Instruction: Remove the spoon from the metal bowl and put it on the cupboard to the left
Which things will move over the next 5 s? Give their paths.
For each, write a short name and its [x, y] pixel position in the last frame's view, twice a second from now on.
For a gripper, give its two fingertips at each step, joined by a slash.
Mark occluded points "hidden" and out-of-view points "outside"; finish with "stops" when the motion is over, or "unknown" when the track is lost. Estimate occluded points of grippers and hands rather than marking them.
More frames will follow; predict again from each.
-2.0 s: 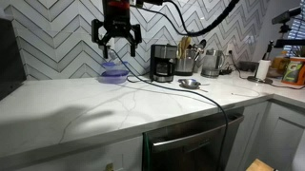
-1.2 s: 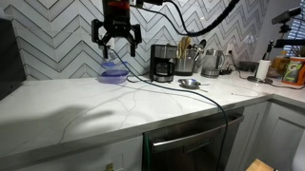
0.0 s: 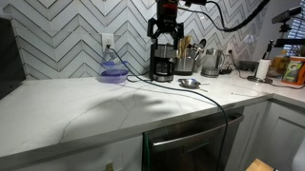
gripper: [175, 51]/[157, 51] [208, 54]/[194, 55] [218, 56]/[204, 57] [217, 56]/[204, 57] [215, 58]/[202, 60] [214, 63]/[203, 64] [213, 69]/[203, 71] [212, 70]/[201, 73] [208, 72]/[199, 75] [205, 76]/[198, 79] [201, 81]/[197, 82]

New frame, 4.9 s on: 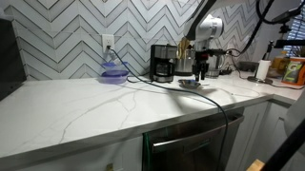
long metal spoon: [194, 84] [194, 84] [194, 84] [194, 84] [194, 84] [194, 79] [189, 70] [174, 67] [169, 65] [160, 65] [148, 66]
gripper: [202, 80]/[197, 81] [198, 82]/[195, 83] [197, 83]/[194, 84] [196, 85]/[193, 86] [195, 87]/[194, 87] [194, 83]/[194, 83] [191, 74]/[191, 74] [176, 71]/[176, 71] [170, 71]/[170, 71] [169, 71]/[169, 71] [149, 70]/[148, 70]

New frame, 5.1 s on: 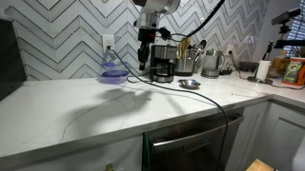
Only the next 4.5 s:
long metal spoon: [142, 67] [126, 70] [126, 69] [121, 73] [115, 82] [112, 88] [111, 89] stops
gripper: [142, 70]/[142, 70] [127, 72]/[126, 73] [126, 72]/[126, 72] [121, 75]/[120, 76] [115, 84]/[115, 85] [113, 90]/[113, 90] [113, 90]/[112, 91] [112, 85]/[109, 90] [115, 72]/[110, 76] [135, 61]/[127, 63]

